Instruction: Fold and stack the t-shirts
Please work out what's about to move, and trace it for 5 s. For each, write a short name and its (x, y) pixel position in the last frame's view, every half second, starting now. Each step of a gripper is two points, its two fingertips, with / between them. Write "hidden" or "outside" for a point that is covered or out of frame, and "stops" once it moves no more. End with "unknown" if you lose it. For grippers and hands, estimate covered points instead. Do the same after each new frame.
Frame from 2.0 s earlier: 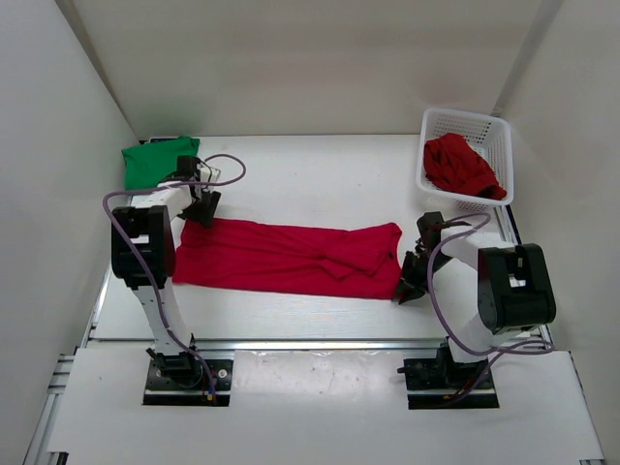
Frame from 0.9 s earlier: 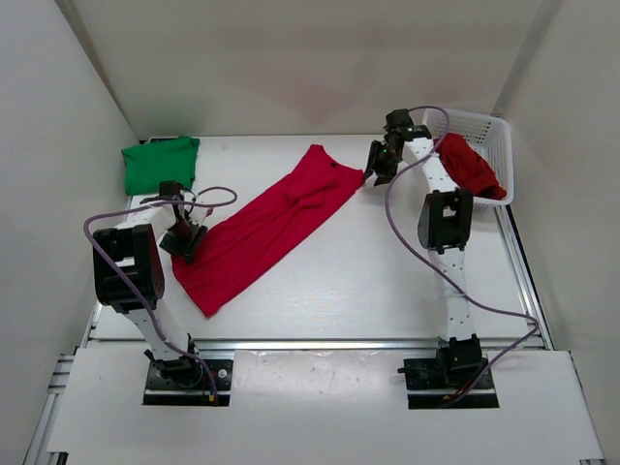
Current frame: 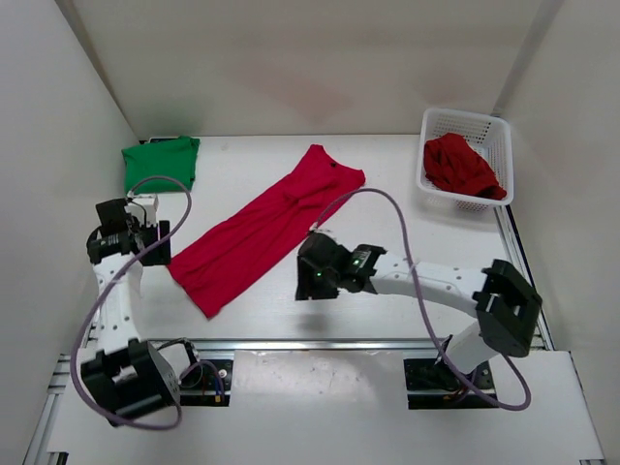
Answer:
bright red t-shirt: (266, 229) (266, 229) (266, 229) (277, 243) (287, 252) (292, 255) stops
robot's left gripper: (142, 257)/(168, 256) (137, 267)/(165, 263) (139, 256)/(165, 254) (147, 249)/(172, 251) (179, 248)/(201, 257) (206, 266)/(223, 280) (212, 268)/(228, 283) (214, 255)/(233, 264) (211, 245)/(230, 251) stops
robot's right gripper: (297, 296)/(311, 295) (220, 287)/(234, 289) (224, 281)/(235, 285) (258, 299)/(261, 300) (308, 316)/(315, 319) (309, 311)/(317, 314) (353, 188)/(361, 193) (355, 184)/(365, 188) (355, 185)/(364, 187) (348, 183)/(363, 188) (346, 182)/(346, 182)

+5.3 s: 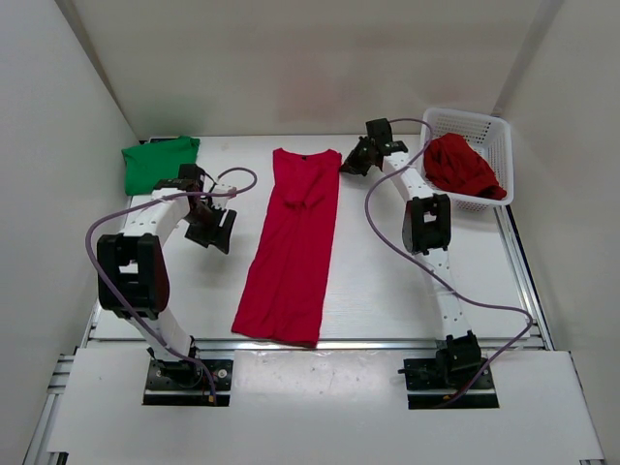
bright red t-shirt: (294, 248) (298, 235) (298, 235) (298, 235) (298, 235) (298, 235) (298, 235) (300, 233) (302, 224) (303, 210) (303, 201)
robot's left gripper: (209, 246)/(228, 251) (222, 248)/(240, 255) (224, 288)/(239, 301) (231, 289)/(246, 304) (237, 303)/(247, 312) (238, 306)/(249, 316) (244, 309)/(250, 315) (250, 314)/(250, 314) (263, 273)/(263, 273) (266, 228)/(266, 228) (269, 211)/(269, 211)
robot's right gripper: (341, 170)/(341, 170) (338, 142)/(353, 153) (322, 144)/(341, 145) (353, 283)/(370, 286) (333, 310)/(347, 315) (321, 318)/(335, 323) (324, 320)/(329, 322) (329, 318)/(329, 318) (334, 275)/(334, 275) (337, 223)/(337, 223) (335, 216)/(335, 216)

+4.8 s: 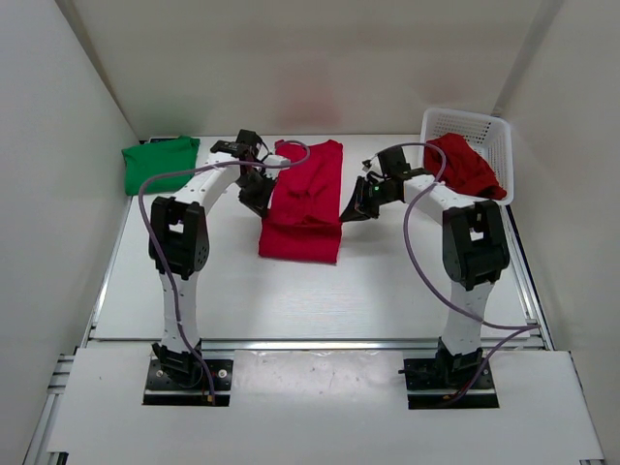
bright red t-shirt: (303, 201) (303, 201) (302, 200) (302, 200) (301, 198) (300, 196) (300, 196) (300, 196) (300, 196) (287, 210) (293, 253)
robot's left gripper: (266, 217)/(266, 217) (268, 210)/(268, 210) (260, 201)/(270, 205) (257, 203)/(264, 206) (278, 209)/(287, 215) (258, 189)/(275, 194) (243, 216)/(261, 224) (245, 232)/(260, 236) (256, 235)/(256, 235) (252, 261)/(252, 261) (242, 291)/(242, 291)
robot's right gripper: (339, 220)/(339, 220) (333, 207)/(333, 207) (338, 194)/(346, 199) (326, 204)/(326, 204) (323, 217)/(323, 217) (330, 198)/(330, 198) (330, 223)/(342, 225) (314, 251)/(326, 256) (314, 254)/(314, 254) (323, 255)/(323, 255) (325, 314)/(325, 314)

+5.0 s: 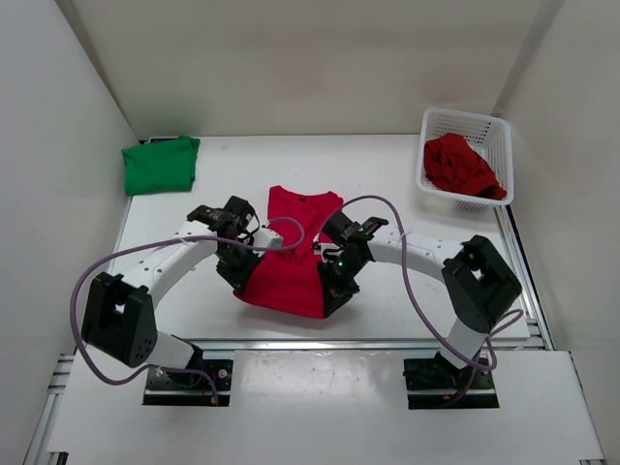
bright red t-shirt: (293, 254) (292, 243) (292, 235) (293, 231) (294, 228) (294, 228) (293, 228) (293, 228) (293, 228) (294, 226) (298, 223)
robot's left gripper: (242, 291)/(242, 291) (244, 264)/(244, 264) (254, 211)/(254, 211) (261, 200)/(266, 201) (243, 184)/(267, 189) (241, 235)/(256, 238) (250, 264)/(267, 267) (245, 198)/(267, 205) (252, 206)/(271, 207) (267, 202)/(268, 202) (275, 190)/(275, 190)
robot's right gripper: (325, 314)/(325, 314) (324, 285)/(324, 285) (325, 234)/(325, 234) (330, 218)/(330, 218) (340, 190)/(345, 193) (327, 241)/(336, 246) (327, 218)/(333, 222) (338, 216)/(345, 219) (326, 189)/(335, 192) (330, 205)/(330, 205) (340, 205)/(340, 205)

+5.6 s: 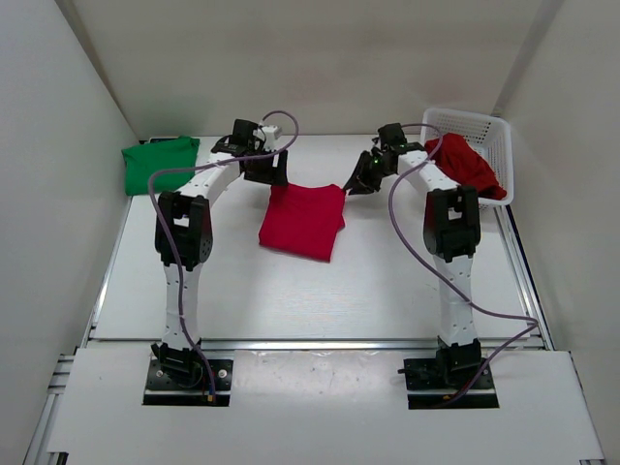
bright red t-shirt: (302, 220) (302, 220) (302, 220) (302, 220) (303, 221) (267, 191) (218, 173) (193, 169) (179, 171) (164, 173) (162, 173)
robot's left gripper: (267, 181)/(288, 185) (253, 190)/(278, 194) (258, 212)/(282, 214) (270, 217)/(290, 217) (288, 223)/(288, 223) (248, 176)/(249, 177) (196, 151)/(197, 152) (164, 150)/(165, 150) (148, 158)/(149, 158) (102, 161)/(131, 163) (153, 165)/(183, 169)
robot's right gripper: (344, 190)/(349, 193) (338, 199)/(352, 205) (338, 213)/(351, 221) (329, 217)/(339, 223) (330, 218)/(340, 224) (360, 194)/(373, 200) (367, 204)/(380, 210) (369, 206)/(382, 211) (362, 202)/(376, 207) (357, 205)/(371, 209) (396, 168)/(411, 173)

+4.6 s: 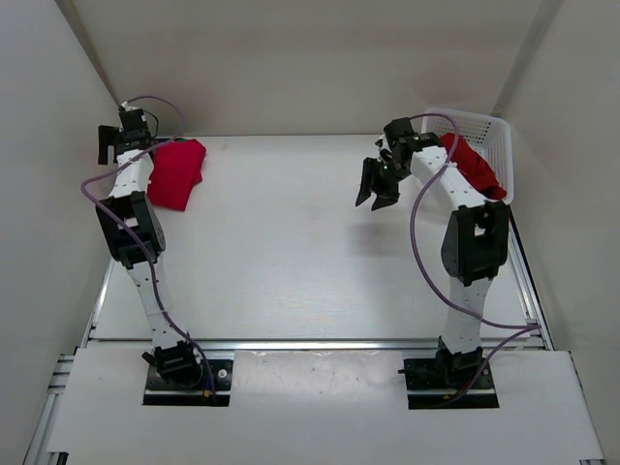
dark red t-shirt: (461, 168) (461, 168) (461, 168) (461, 168) (461, 168) (461, 168) (461, 168) (461, 164) (462, 159) (443, 153) (402, 145)
robot's left gripper: (101, 161)/(130, 163) (170, 164)/(200, 170) (246, 224)/(269, 236) (239, 229)/(263, 237) (237, 228)/(261, 236) (231, 215)/(256, 223) (227, 221)/(252, 230) (216, 229)/(241, 232) (215, 227)/(240, 229) (221, 222)/(247, 227) (211, 213)/(238, 218)
robot's right gripper: (357, 205)/(371, 209) (412, 161)/(428, 167) (469, 139)/(489, 154) (469, 176)/(472, 178) (483, 135)/(483, 135) (518, 7)/(519, 7) (457, 153)/(478, 164) (468, 178)/(490, 190) (475, 174)/(475, 174) (504, 31)/(504, 31) (413, 13)/(413, 13)

